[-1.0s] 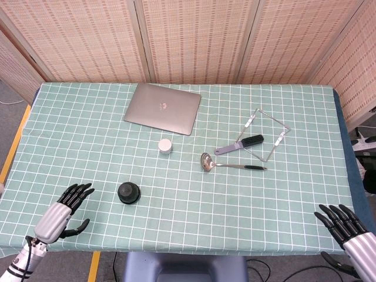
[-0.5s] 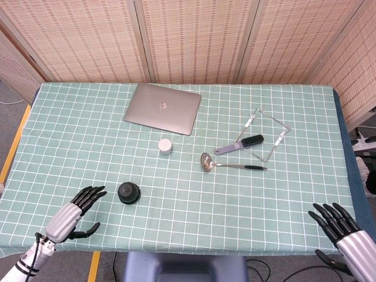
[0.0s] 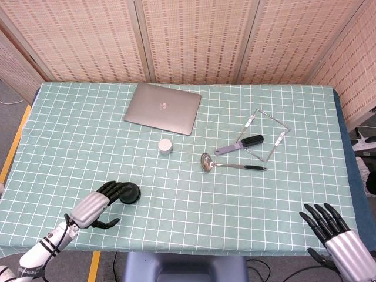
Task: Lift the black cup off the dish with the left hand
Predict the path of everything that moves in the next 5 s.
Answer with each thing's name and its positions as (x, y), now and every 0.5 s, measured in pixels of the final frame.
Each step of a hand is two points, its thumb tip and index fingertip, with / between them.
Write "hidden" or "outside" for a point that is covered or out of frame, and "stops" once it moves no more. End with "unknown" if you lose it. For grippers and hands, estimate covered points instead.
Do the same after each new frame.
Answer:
black cup: (128, 193) (128, 193) (128, 193) (128, 193) (128, 193) (126, 192) (124, 188) (128, 178) (127, 163) (125, 178) hidden
black round dish: (130, 194) (130, 194) (130, 194) (130, 194) (130, 194) (127, 194) (126, 190) (131, 180) (137, 164) (129, 181) hidden
left robot hand: (119, 219)/(129, 188) (124, 206)/(138, 178) (127, 206)/(143, 180) (128, 206)/(145, 181) (128, 205)/(143, 183) (125, 204)/(137, 186) (124, 201)/(135, 182) (129, 192)/(139, 170) (132, 172)/(140, 153) (126, 190)/(138, 171) (108, 188)/(117, 172)
right robot hand: (308, 248)/(300, 213) (307, 244)/(298, 208) (307, 242)/(298, 206) stops

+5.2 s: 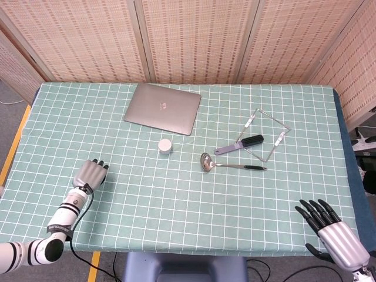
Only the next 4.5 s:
black cup: hidden (116, 181) (120, 186) (122, 185) (121, 185) (120, 185) (120, 184) (114, 178) (100, 172) (97, 173)
left robot hand: (100, 184)/(107, 169) (116, 194)/(128, 175) (119, 198)/(132, 178) (120, 197)/(136, 172) (121, 199)/(136, 173) (120, 198)/(135, 173) (117, 195)/(131, 173) (110, 189)/(121, 169) (99, 183)/(108, 158) (93, 188)/(99, 158)

